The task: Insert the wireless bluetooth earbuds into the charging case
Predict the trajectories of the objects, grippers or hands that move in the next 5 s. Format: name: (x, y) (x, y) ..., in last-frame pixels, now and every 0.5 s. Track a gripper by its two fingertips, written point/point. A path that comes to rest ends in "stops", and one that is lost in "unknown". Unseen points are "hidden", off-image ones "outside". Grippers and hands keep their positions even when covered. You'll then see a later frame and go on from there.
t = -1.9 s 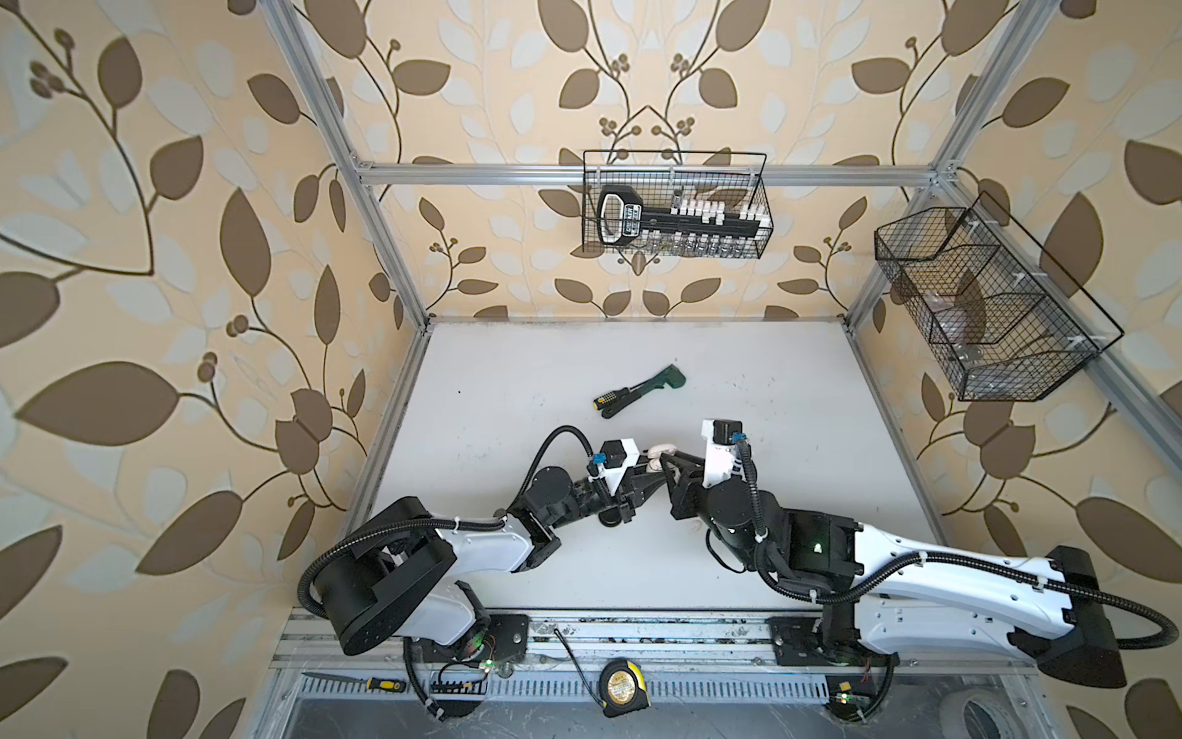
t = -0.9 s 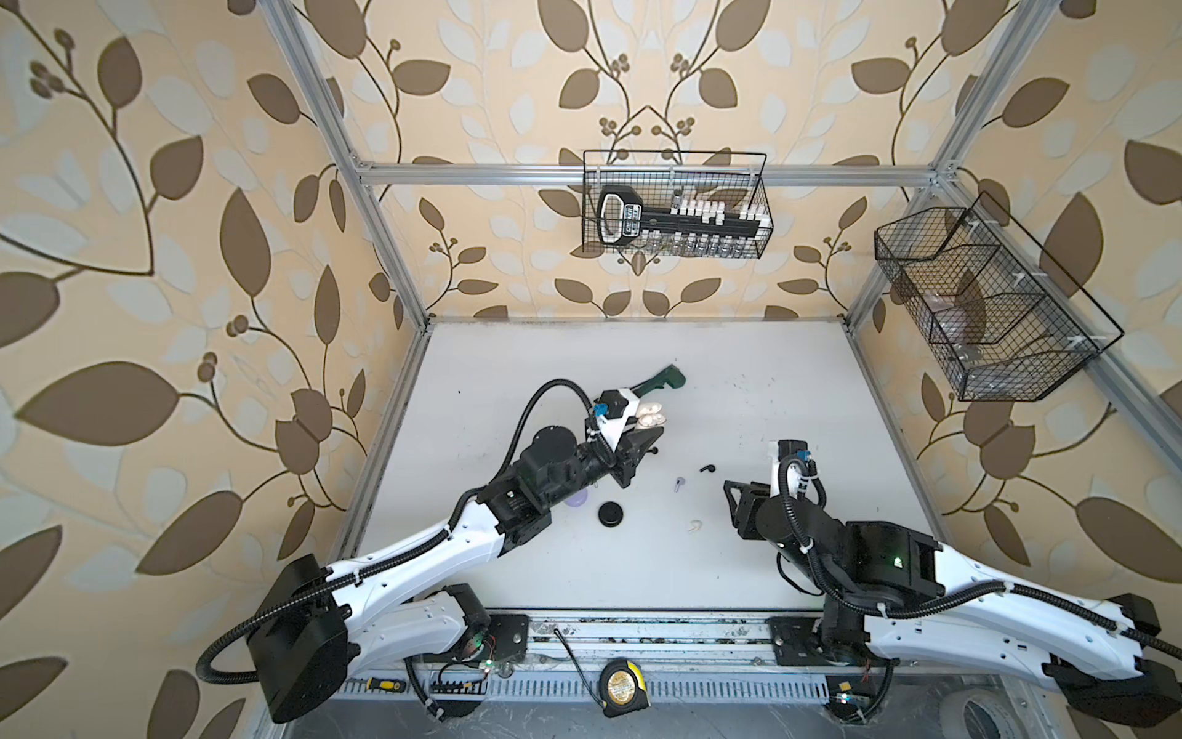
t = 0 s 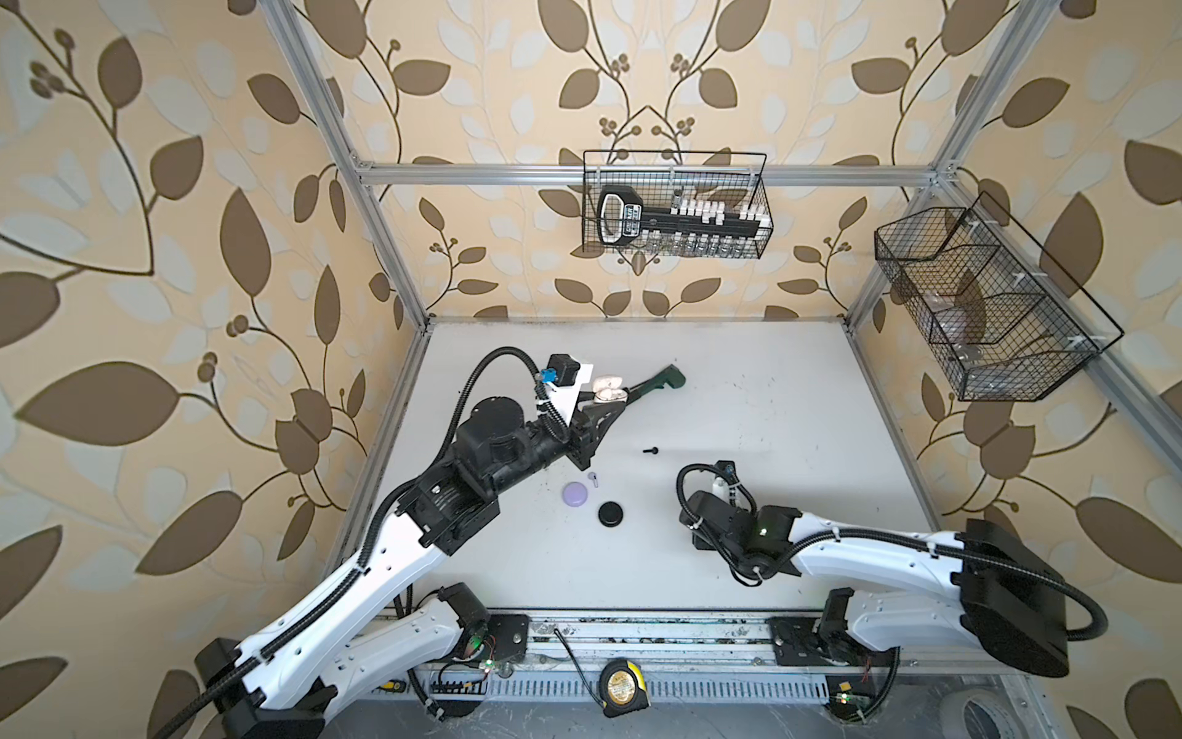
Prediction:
cream earbud charging case: (608, 390) (604, 403) (605, 404) (606, 405) (609, 408) (617, 422) (632, 450) (646, 474) (653, 479) (660, 480) (663, 479)
robot's left gripper: (613, 396)/(623, 404) (608, 409)/(618, 417) (609, 413)/(619, 420) (611, 413)/(621, 420) (612, 414)/(622, 421) (623, 436)/(632, 443) (635, 469)/(642, 476) (649, 485)/(654, 493) (655, 489)/(660, 498) (664, 492)/(668, 500) (667, 489)/(671, 496)
robot's right gripper: (696, 518)/(723, 520) (684, 520)/(703, 519) (680, 519)/(693, 519) (682, 526)/(696, 526) (685, 526)/(694, 526) (697, 522)/(705, 521) (730, 493)/(738, 494) (718, 486)/(727, 486) (698, 482)/(707, 481) (684, 477)/(693, 475) (678, 476)/(687, 474)

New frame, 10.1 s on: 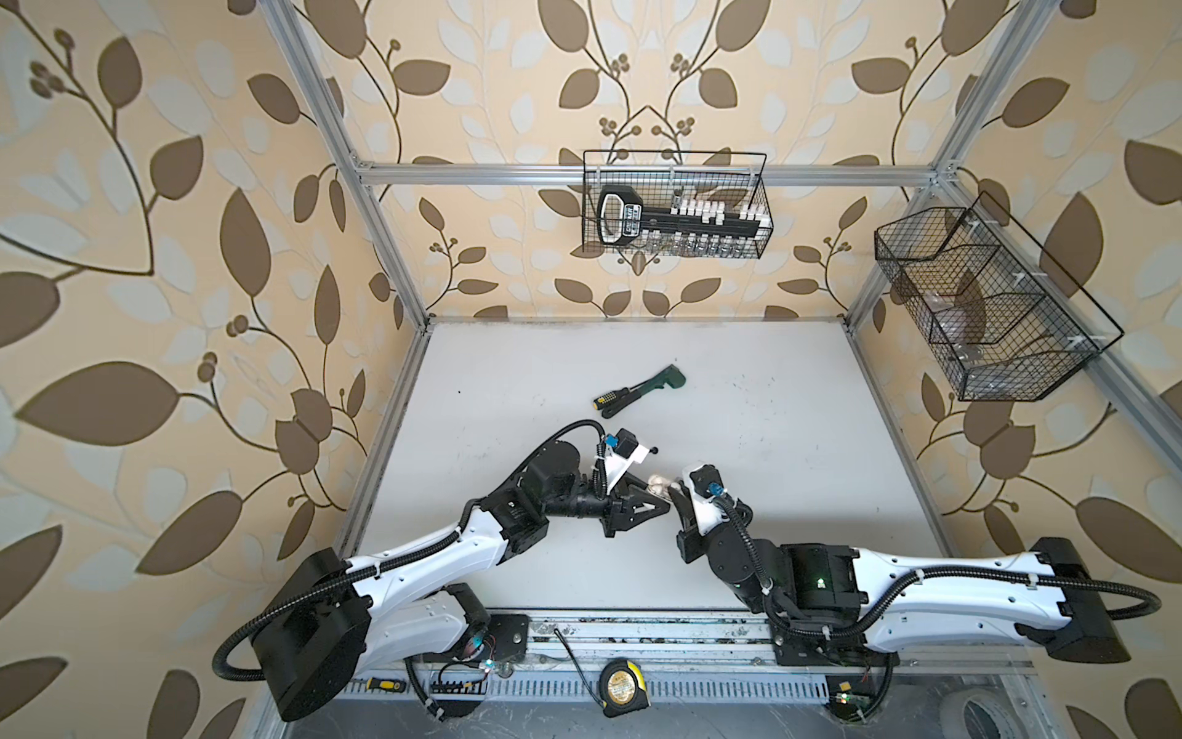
cream earbud charging case: (658, 486) (650, 495) (645, 500) (648, 498) (648, 495) (648, 503) (648, 509) (648, 515) (646, 522) stops
robot's left gripper: (664, 497)/(668, 506) (659, 508)/(662, 517) (654, 511)/(656, 522) (653, 506)/(656, 517) (654, 503)/(656, 515) (656, 511)/(657, 523) (656, 515)/(657, 528) (656, 522)/(657, 535) (653, 530)/(653, 544) stops
robot's right gripper: (671, 490)/(676, 487) (661, 500)/(670, 494) (651, 503)/(664, 493) (648, 510)/(666, 496) (666, 504)/(688, 488) (662, 497)/(685, 483) (663, 503)/(685, 490) (663, 508)/(684, 494) (657, 518)/(678, 500) (668, 516)/(689, 497) (685, 485)/(707, 477)

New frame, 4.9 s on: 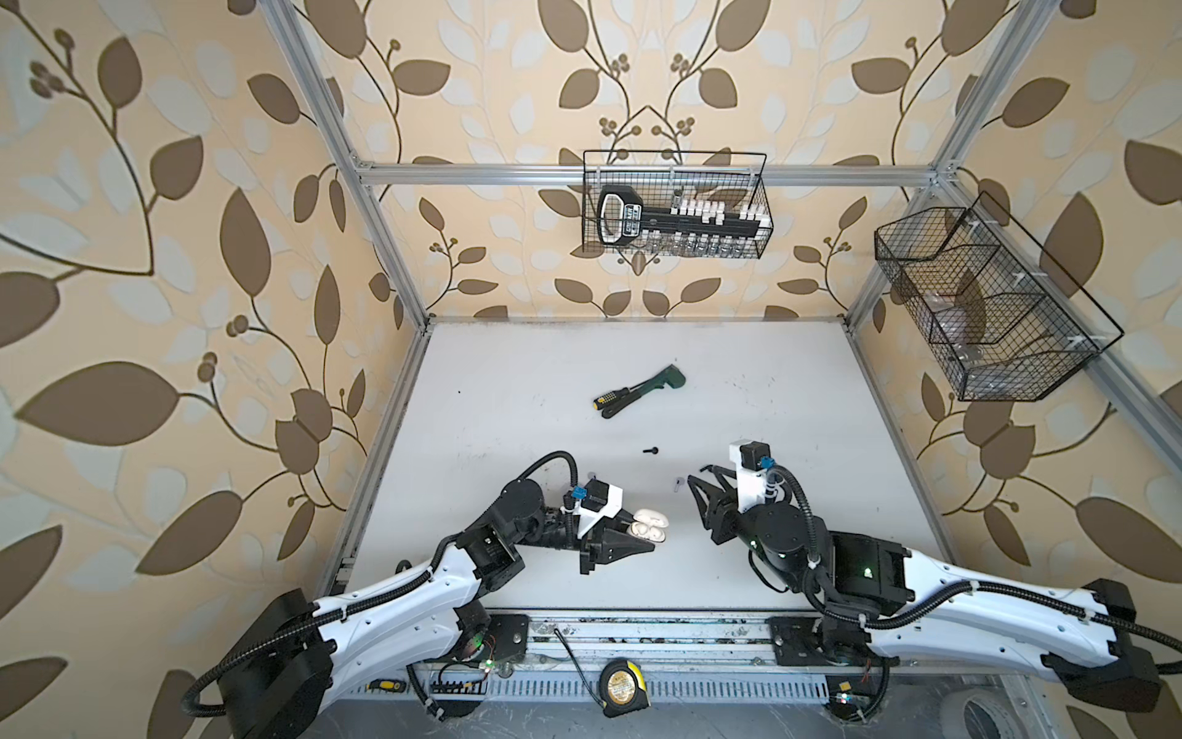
cream earbud charging case: (648, 527) (649, 535) (650, 539) (632, 490) hidden hidden hidden hidden (574, 419) stops
robot's left gripper: (654, 531)/(653, 545) (657, 537)/(656, 551) (658, 540)/(657, 554) (652, 498)/(657, 510) (589, 434)/(595, 431) (579, 428)/(585, 424) (577, 424)/(586, 419) (555, 427)/(586, 413) (522, 408)/(555, 387) (490, 456)/(526, 433) (491, 452)/(529, 433)
robot's right gripper: (689, 480)/(712, 472) (659, 503)/(679, 492) (651, 514)/(669, 497) (687, 498)/(707, 487) (733, 487)/(754, 484) (728, 495)/(751, 492) (724, 495)/(748, 492) (708, 458)/(740, 450) (655, 468)/(687, 451) (633, 492)/(658, 476) (613, 510)/(642, 491)

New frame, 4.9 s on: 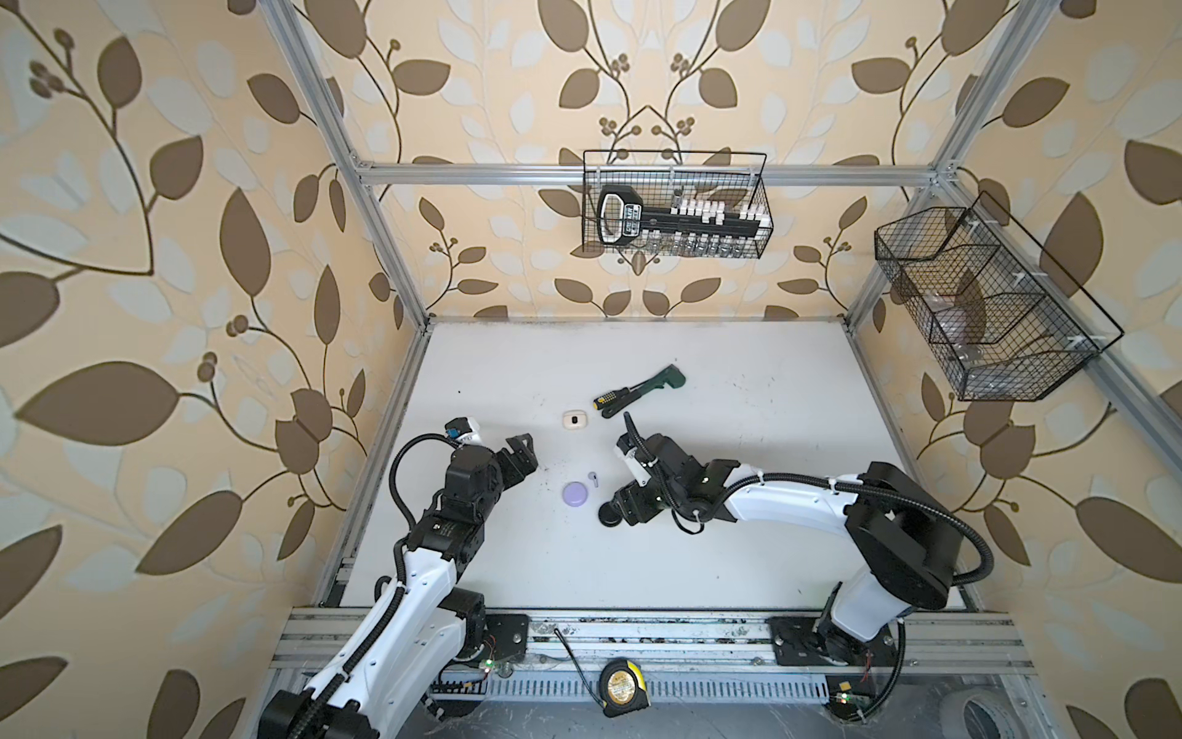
robot's right gripper: (613, 505)/(639, 487) (612, 507)/(641, 488) (593, 511)/(621, 491) (591, 525)/(615, 506) (599, 551)/(620, 529) (589, 559)/(609, 535) (595, 527)/(624, 499) (591, 533)/(617, 507) (591, 532)/(612, 511) (590, 528)/(606, 512) (615, 516)/(631, 501)

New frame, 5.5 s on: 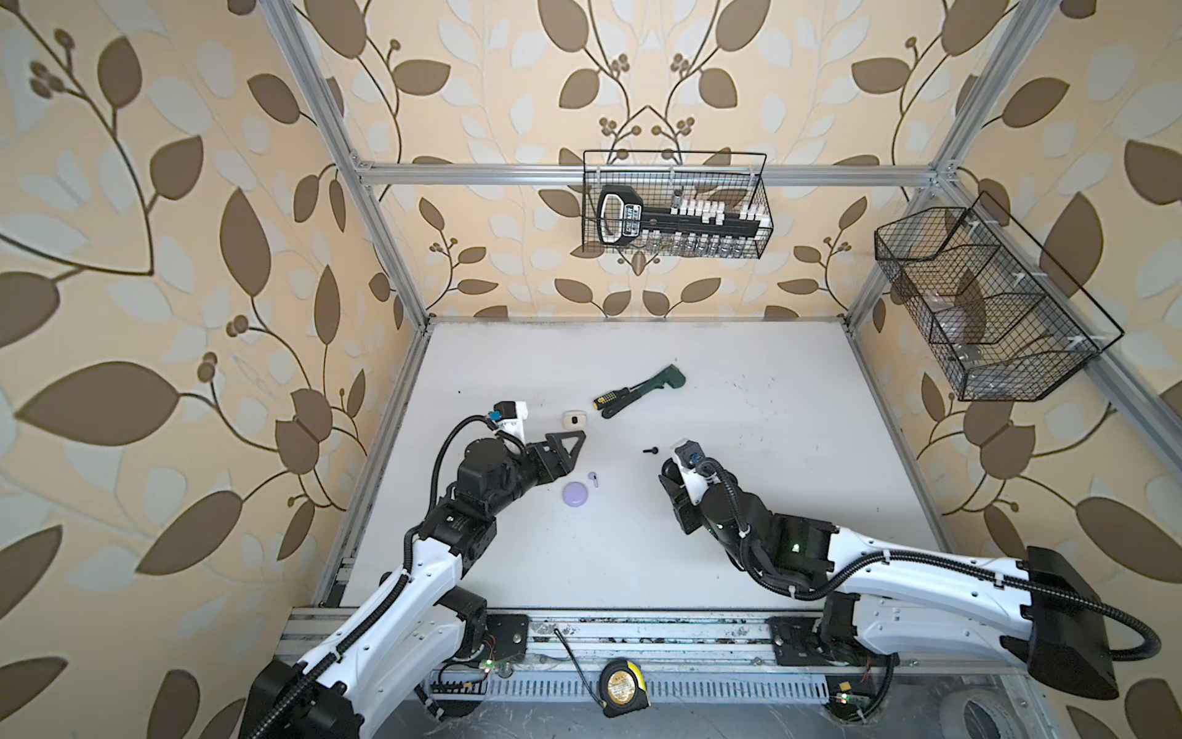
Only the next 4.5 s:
round black charging case: (672, 471) (666, 470) (660, 470) (665, 472) (674, 476) (670, 480) (668, 481) (670, 480) (669, 484) (652, 493)
robot's left gripper: (556, 442)/(583, 434) (583, 432)/(606, 441) (599, 441)/(620, 455) (636, 462)/(651, 482) (654, 476)/(667, 498) (650, 478)/(664, 499) (657, 480)/(668, 497) (668, 483)/(672, 490) (663, 481)/(667, 488) (640, 490)/(644, 499)

